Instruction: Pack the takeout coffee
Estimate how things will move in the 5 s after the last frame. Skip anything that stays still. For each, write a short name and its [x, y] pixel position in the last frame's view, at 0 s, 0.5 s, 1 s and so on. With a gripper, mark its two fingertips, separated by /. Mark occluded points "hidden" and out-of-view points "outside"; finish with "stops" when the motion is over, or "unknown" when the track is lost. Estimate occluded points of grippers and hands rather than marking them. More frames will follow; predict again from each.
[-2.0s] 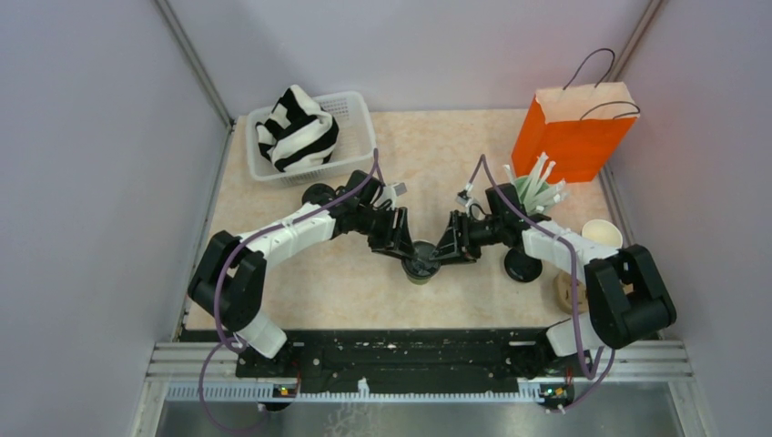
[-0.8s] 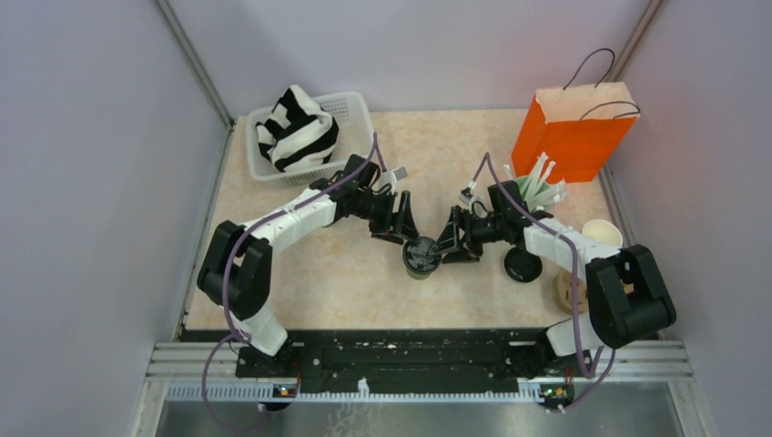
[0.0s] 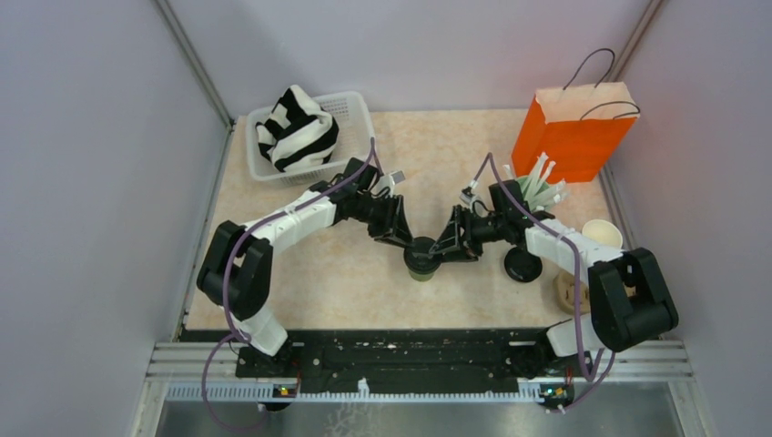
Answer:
robot's left gripper: [408, 246]/[415, 244] [408, 247]/[415, 245] [405, 253]/[411, 251] [403, 258]/[409, 256] [405, 261]/[410, 260] [394, 269]/[412, 263] [404, 255]/[422, 251] [407, 259]/[417, 257] [401, 267]/[408, 264] stops
robot's right gripper: [430, 251]/[440, 258] [432, 256]/[438, 261] [431, 254]/[438, 261] [429, 258]/[439, 267] [431, 257]/[441, 266] [431, 251]/[446, 261] [430, 272]/[447, 281] [426, 278]/[440, 287] [429, 269]/[440, 280] [428, 266]/[443, 275] [427, 278]/[436, 286]

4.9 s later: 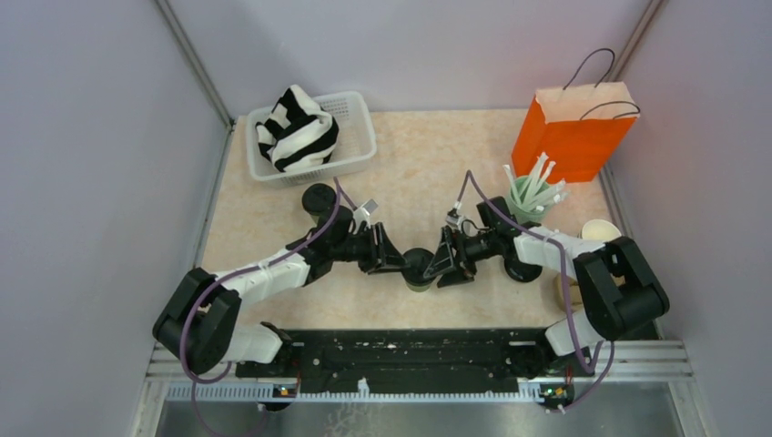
robot's left gripper: [401, 268]/[409, 264] [398, 269]/[411, 263] [390, 270]/[405, 264] [389, 270]/[399, 264] [388, 267]/[399, 260] [389, 266]/[401, 260] [392, 263]/[401, 259] [395, 264]/[403, 260] [388, 263]/[409, 259] [387, 260]/[410, 255] [401, 259]/[411, 256]
robot's right gripper: [425, 277]/[437, 285] [428, 266]/[440, 275] [428, 257]/[441, 266] [428, 256]/[438, 263] [428, 257]/[437, 263] [427, 256]/[436, 263] [427, 259]/[434, 265] [428, 259]/[435, 266] [428, 252]/[438, 260] [435, 250]/[447, 258] [441, 259]/[447, 262]

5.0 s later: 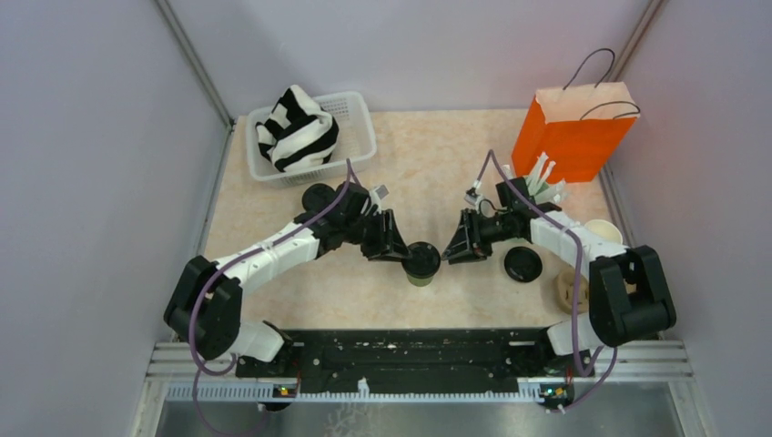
green coffee cup with black lid: [420, 263] [420, 263] [419, 263] [416, 261] [415, 261] [415, 260] [415, 260] [416, 259] [416, 258] [417, 259] [405, 257]
robot's left gripper: [401, 259]/[412, 256] [403, 262]/[409, 260] [403, 263]/[408, 261] [394, 257]/[412, 253] [396, 248]/[416, 246] [401, 253]/[414, 251] [400, 253]/[409, 252] [391, 233]/[419, 231] [400, 239]/[435, 250] [403, 245]/[435, 258] [397, 245]/[428, 257]
robot's right gripper: [442, 258]/[448, 261] [438, 260]/[442, 262] [438, 260]/[443, 263] [433, 251]/[444, 254] [433, 266]/[444, 271] [428, 272]/[435, 275] [433, 277]/[440, 279] [434, 255]/[444, 257] [445, 269]/[457, 270] stops

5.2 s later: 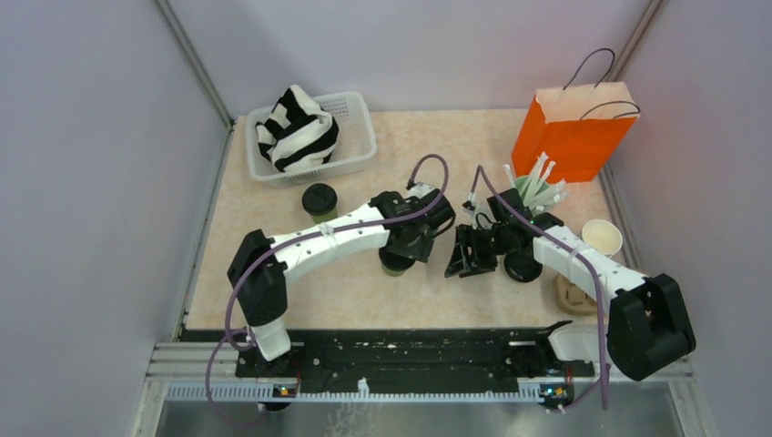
green coffee cup with black lid: [396, 255] [363, 251] [330, 246] [310, 244] stops
robot's left gripper: [382, 243]/[414, 253] [307, 241]/[339, 239] [291, 240]/[324, 234] [291, 238]/[326, 231] [298, 201]/[335, 198] [323, 178]/[358, 185] [334, 188]/[368, 201] stops
robot's right gripper: [446, 274]/[459, 275] [445, 273]/[458, 274] [445, 273]/[458, 274] [442, 250]/[457, 250] [488, 220]/[504, 222] [554, 253]/[578, 273] [566, 261]/[577, 275] [561, 272]/[567, 280] [562, 273]/[566, 278] [566, 276]/[568, 279] [575, 273]/[576, 274]

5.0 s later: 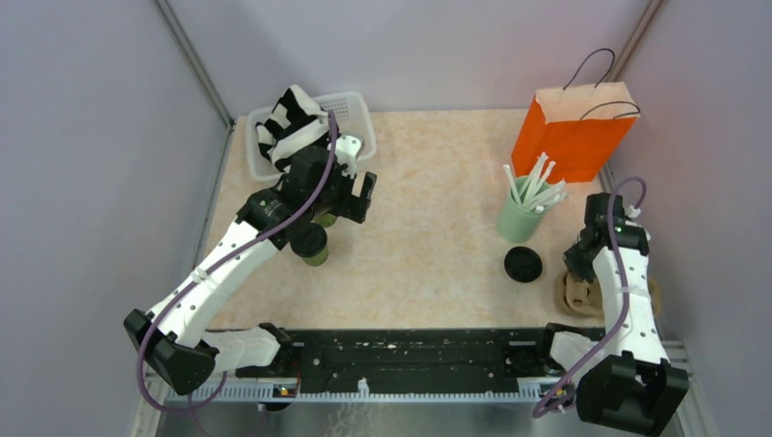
brown cardboard cup carrier: [610, 293] [616, 287] [639, 247] [533, 132] [463, 129] [454, 132] stops
robot's left gripper: [334, 187]/[369, 202] [336, 188]/[370, 203] [348, 171]/[382, 185] [393, 171]/[410, 171] [432, 156]/[447, 161] [442, 157]/[452, 161] [444, 149]/[448, 150] [452, 148]/[454, 149] [445, 144]/[445, 144] [435, 147]/[451, 152] [438, 139]/[448, 142]
robot's right gripper: [574, 272]/[575, 274] [590, 271]/[591, 272] [626, 229]/[628, 230] [546, 123]/[547, 124] [450, 122]/[451, 122] [449, 123]/[450, 124] stops

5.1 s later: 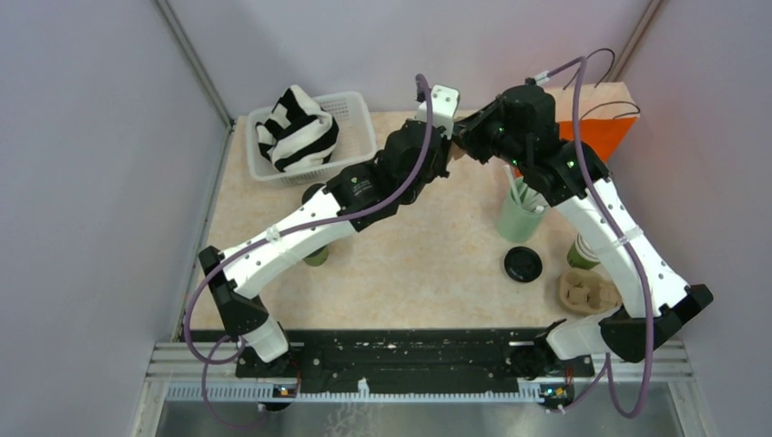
brown cardboard cup carrier: [457, 135] [458, 137] [458, 141] [431, 140] [384, 134] [377, 144] [370, 153] [345, 153] [327, 155] [325, 161] [329, 168]
orange paper bag: [574, 133] [574, 133] [574, 133] [574, 133] [571, 132] [563, 130] [556, 128] [485, 170] [438, 208] [432, 225] [432, 225]
robot's left gripper: [440, 140]/[447, 142] [438, 140]/[447, 143] [436, 149]/[443, 151] [429, 145]/[429, 145] [351, 146]/[351, 146] [343, 161]/[343, 161] [342, 160]/[342, 160] [323, 165]/[323, 165] [293, 176]/[293, 176] [288, 185]/[288, 185] [295, 193]/[295, 193]
robot's right gripper: [445, 128]/[446, 129] [444, 129]/[445, 130] [445, 129]/[446, 130] [439, 122]/[454, 136] [501, 81]/[545, 85] [518, 122]/[549, 117] [531, 121]/[531, 120] [447, 149]/[447, 149] [401, 212]/[405, 209] [414, 180]/[449, 164] [476, 171]/[503, 166]

